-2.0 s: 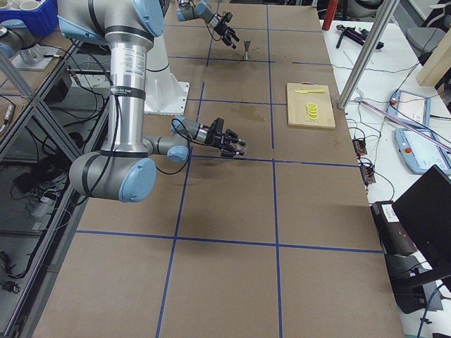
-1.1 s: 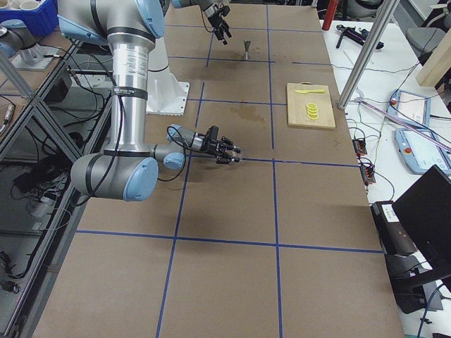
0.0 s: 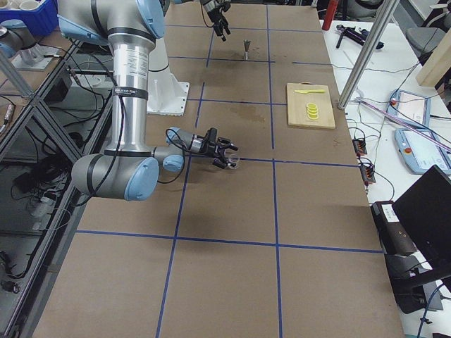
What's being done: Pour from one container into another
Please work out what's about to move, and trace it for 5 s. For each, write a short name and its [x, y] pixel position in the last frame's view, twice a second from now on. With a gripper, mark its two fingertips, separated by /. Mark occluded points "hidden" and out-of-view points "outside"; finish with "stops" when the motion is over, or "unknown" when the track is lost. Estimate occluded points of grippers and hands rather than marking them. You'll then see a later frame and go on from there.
robot's left gripper: [229, 37]/[224, 43] [229, 37]/[225, 43] [229, 37]/[224, 43] [229, 37]/[225, 43] [229, 37]/[224, 43] [228, 35]/[224, 41] [228, 25]/[224, 32] [230, 19]/[225, 26] [242, 11]/[235, 19] [255, 2]/[248, 9] outside/[257, 1]
robot's right gripper: [238, 151]/[236, 166] [237, 151]/[235, 166] [232, 152]/[230, 167] [221, 150]/[221, 165] [214, 145]/[215, 160] [212, 141]/[212, 155] [212, 141]/[211, 153] [212, 141]/[212, 151] [216, 140]/[220, 151] [232, 147]/[239, 160] [242, 166]/[250, 184]

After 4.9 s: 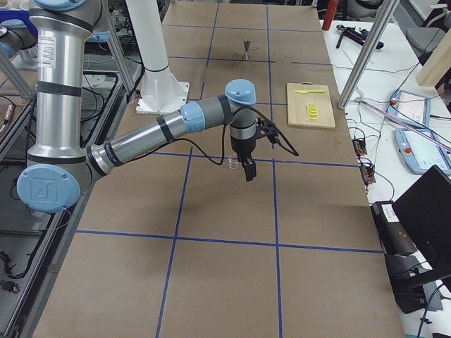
robot's right gripper: [241, 163]/[249, 181] [239, 182]/[245, 204] [240, 199]/[244, 223] [242, 204]/[244, 229] [241, 206]/[243, 230] [241, 208]/[243, 233] [246, 214]/[246, 239] [249, 216]/[249, 241] stops

